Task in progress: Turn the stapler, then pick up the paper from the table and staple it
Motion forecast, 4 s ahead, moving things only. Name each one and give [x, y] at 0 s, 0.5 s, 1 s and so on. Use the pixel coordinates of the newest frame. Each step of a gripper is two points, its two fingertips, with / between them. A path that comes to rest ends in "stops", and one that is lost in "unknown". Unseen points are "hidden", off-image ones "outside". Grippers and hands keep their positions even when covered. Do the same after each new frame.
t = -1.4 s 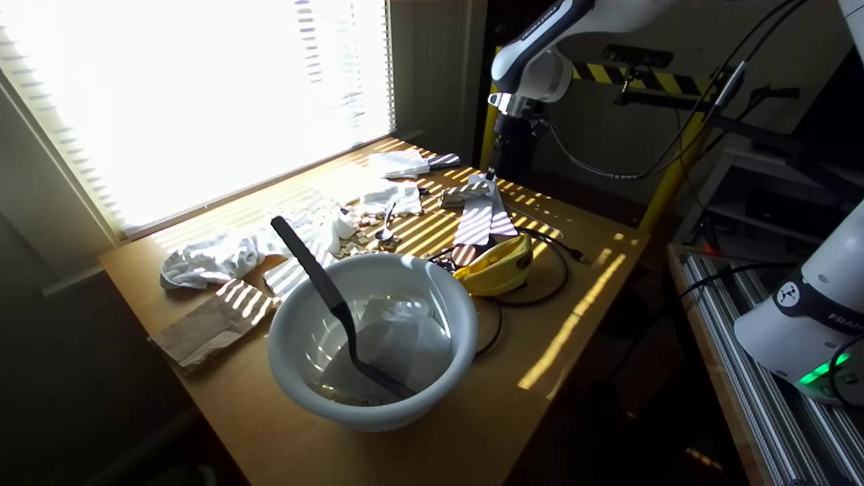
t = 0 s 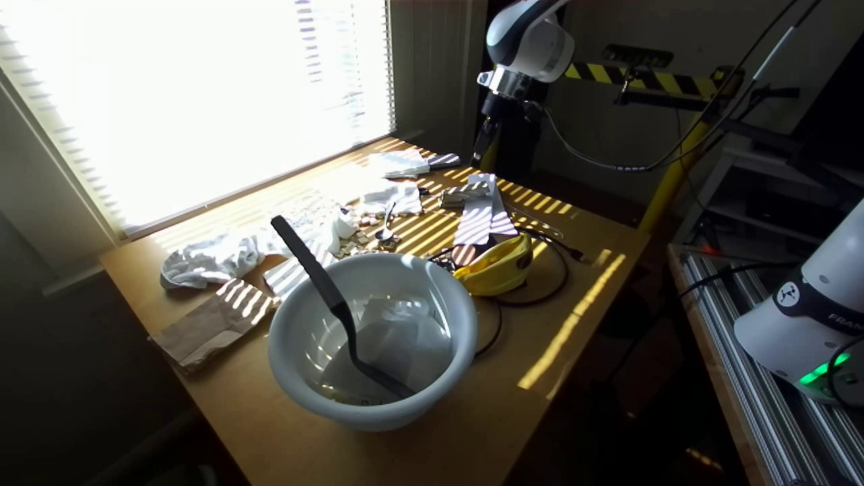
gripper: [477, 166]/[476, 168] [485, 172]/[485, 172] [488, 182]/[488, 182] [486, 189]/[486, 189] [486, 189]/[486, 189] [486, 189]/[486, 190] [486, 190]/[486, 190] [486, 189]/[486, 189] [487, 173]/[487, 173]

